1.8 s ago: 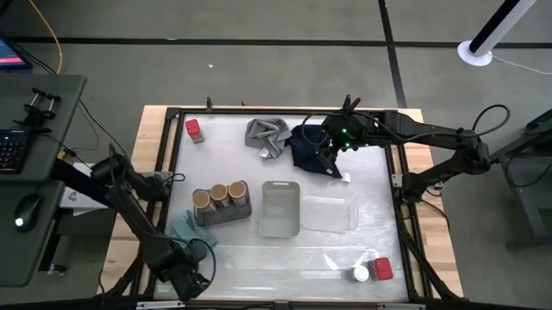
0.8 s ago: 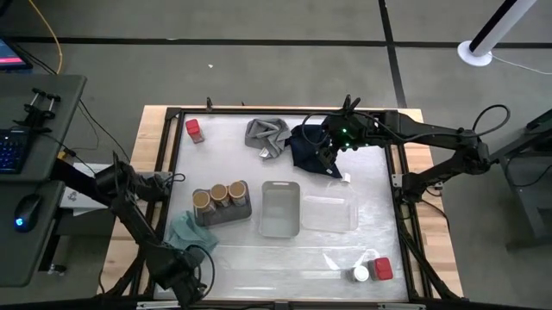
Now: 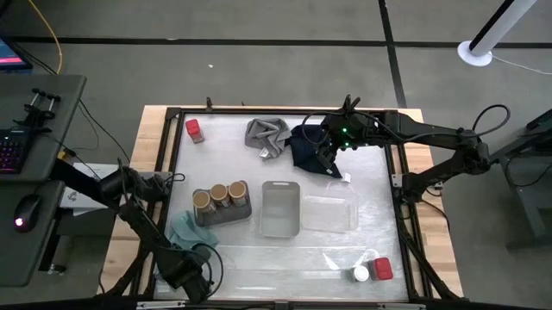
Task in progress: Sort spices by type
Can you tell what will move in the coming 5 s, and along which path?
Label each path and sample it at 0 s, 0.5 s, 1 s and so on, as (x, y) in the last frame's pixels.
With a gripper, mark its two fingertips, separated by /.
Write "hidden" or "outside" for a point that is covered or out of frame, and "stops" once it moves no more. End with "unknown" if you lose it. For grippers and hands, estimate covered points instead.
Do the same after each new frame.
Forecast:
teal cloth: (185, 244) (190, 238) (205, 234) (219, 236) (234, 233) (236, 236) stops
white-capped spice bottle: hidden hidden (219, 235) (227, 254) (225, 243) (228, 236) (231, 230) (235, 224) (237, 222) stops
robot's left gripper: (182, 269)/(190, 280) (192, 256)/(197, 264) (213, 232)/(216, 241) (227, 249)/(230, 259) (223, 237)/(225, 246) (214, 240)/(216, 250) (230, 219)/(233, 229) (236, 215)/(238, 225) (238, 214)/(240, 224) (239, 215)/(241, 225) (223, 233)/(226, 247)
robot's right gripper: (314, 147)/(322, 136) (314, 147)/(322, 136) (314, 150)/(321, 138) (311, 157)/(316, 144) (294, 181)/(295, 168) (274, 200)/(271, 186) (257, 213)/(250, 197) (245, 225)/(239, 209) stops

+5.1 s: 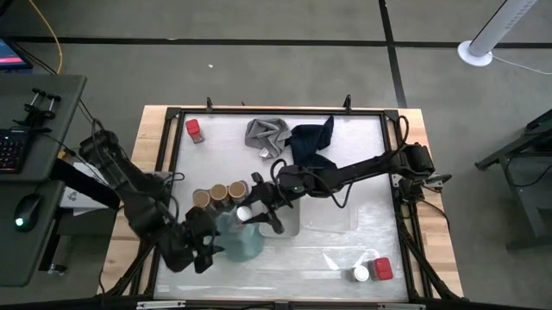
teal cloth: (239, 239) (239, 239) (239, 239) (231, 246) (219, 253) (214, 255) stops
white-capped spice bottle: (238, 220) (254, 192) (269, 164) (281, 169) (284, 182) (274, 193) stops
robot's left gripper: (219, 236)/(223, 250) (212, 266)/(217, 279) (244, 230)/(244, 230) (235, 249)/(235, 249) (197, 265)/(197, 265) (200, 263)/(200, 263) (200, 263)/(200, 263) (200, 263)/(200, 263) (197, 259)/(197, 259) (224, 194)/(225, 196) (246, 154)/(250, 161)
robot's right gripper: (243, 222)/(238, 209) (250, 198)/(246, 184) (274, 170)/(272, 155) (281, 171)/(280, 157) (284, 191)/(282, 179) (268, 202)/(267, 191) (264, 199)/(263, 188) (264, 200)/(263, 182) (267, 185)/(268, 165) (291, 186)/(294, 168) (339, 239)/(349, 222)

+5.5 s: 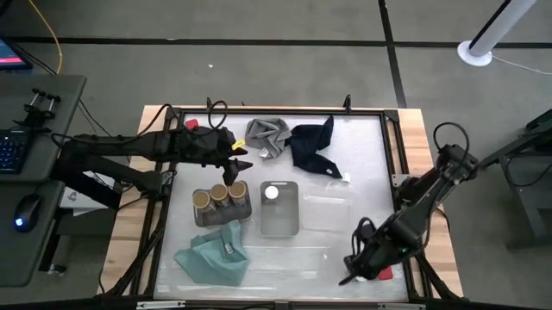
white-capped spice bottle: (357, 274) hidden hidden hidden hidden hidden (326, 223) (309, 203) (295, 191) (288, 189) (285, 190)
robot's left gripper: (248, 153)/(252, 164) (248, 153)/(253, 164) (248, 154)/(253, 164) (247, 154)/(252, 164) (247, 154)/(252, 165) (246, 154)/(252, 165) (260, 163)/(261, 176) (291, 181)/(289, 199) (289, 179)/(289, 197) (287, 178)/(287, 195) (288, 183)/(287, 200)
robot's right gripper: (361, 272)/(382, 265) (351, 277)/(369, 267) (351, 275)/(368, 265) (346, 281)/(344, 259) (349, 281)/(343, 261) (343, 277)/(338, 261) (350, 256)/(348, 242) (311, 206)/(313, 193) (305, 194)/(308, 182) (295, 194)/(298, 181) (294, 194)/(296, 181)

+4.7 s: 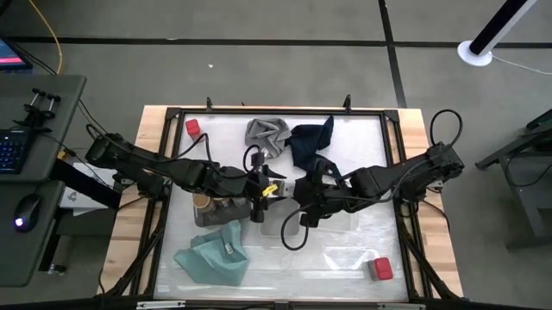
white-capped spice bottle: (285, 189) (285, 190) (269, 177) (261, 170) (258, 169) (273, 171) (279, 171) (283, 171) (299, 170) hidden hidden
robot's left gripper: (287, 178)/(287, 195) (288, 185)/(287, 196) (273, 175)/(273, 186) (254, 163)/(256, 173) (250, 164)/(248, 171) (264, 168)/(263, 176) (270, 169)/(269, 177) (270, 167)/(269, 176) (257, 161)/(260, 178) (248, 171)/(254, 187) (247, 174)/(254, 190)
robot's right gripper: (293, 195)/(296, 181) (293, 196)/(296, 182) (303, 187)/(312, 162) (306, 192)/(318, 171) (277, 178)/(286, 158) (274, 179)/(279, 159) (273, 180)/(278, 162) (274, 179)/(277, 168) (300, 177)/(304, 166) (299, 199)/(301, 187) (294, 204)/(295, 192)

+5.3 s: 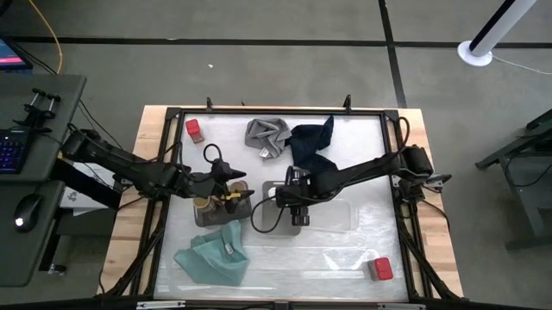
red-lidded spice container: (380, 269) (380, 269) (380, 269) (380, 269) (380, 269) (380, 269) hidden hidden hidden hidden (336, 245)
robot's left gripper: (247, 175)/(254, 192) (246, 177)/(254, 193) (246, 177)/(254, 193) (246, 177)/(254, 193) (245, 177)/(252, 193) (248, 169)/(254, 184) (250, 160)/(255, 172) (257, 163)/(262, 175) stops
robot's right gripper: (293, 205)/(293, 194) (287, 204)/(287, 193) (286, 204)/(287, 190) (283, 204)/(283, 189) (292, 195)/(294, 179) (308, 187)/(312, 171) (347, 228)/(357, 217) (378, 267)/(394, 262) (374, 271)/(389, 268) (372, 271)/(383, 266) (337, 229)/(347, 222)

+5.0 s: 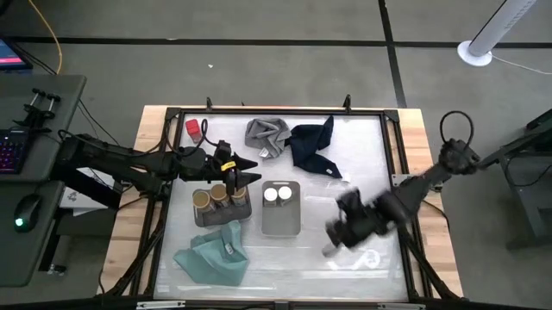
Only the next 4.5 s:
red-lidded spice container: (336, 245) (337, 201) (344, 210) stops
robot's left gripper: (258, 165)/(261, 176) (258, 165)/(261, 176) (258, 167)/(261, 179) (258, 167)/(261, 179) (258, 167)/(261, 180) (257, 167)/(261, 180) (257, 166)/(261, 177) (257, 165)/(261, 177) (256, 166)/(261, 177) (253, 146)/(261, 156)
robot's right gripper: (337, 229)/(347, 222) (331, 194)/(341, 187) (339, 206)/(350, 200) (334, 204)/(350, 197) (327, 198)/(342, 187) (331, 206)/(331, 205) (331, 203)/(331, 203) (331, 202)/(331, 202) (337, 198)/(337, 198) (328, 189)/(328, 189)

